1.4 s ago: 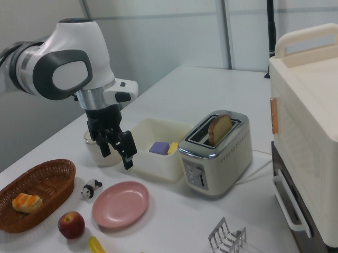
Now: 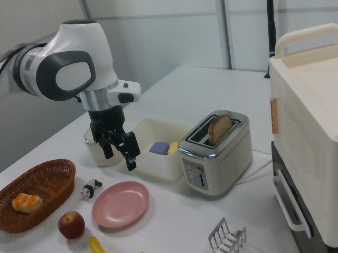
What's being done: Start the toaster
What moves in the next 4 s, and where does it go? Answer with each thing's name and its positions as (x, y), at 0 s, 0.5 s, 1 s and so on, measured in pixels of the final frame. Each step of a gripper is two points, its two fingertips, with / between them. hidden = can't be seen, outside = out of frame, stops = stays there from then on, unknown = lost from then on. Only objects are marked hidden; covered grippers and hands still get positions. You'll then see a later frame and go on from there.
gripper: (133, 168)/(112, 158) (134, 169)/(112, 159) (134, 169)/(113, 161) (146, 159)/(143, 158) (178, 164)/(178, 164) (196, 176)/(196, 176) (198, 185)/(198, 185) (184, 170)/(183, 170) (144, 164)/(124, 158)

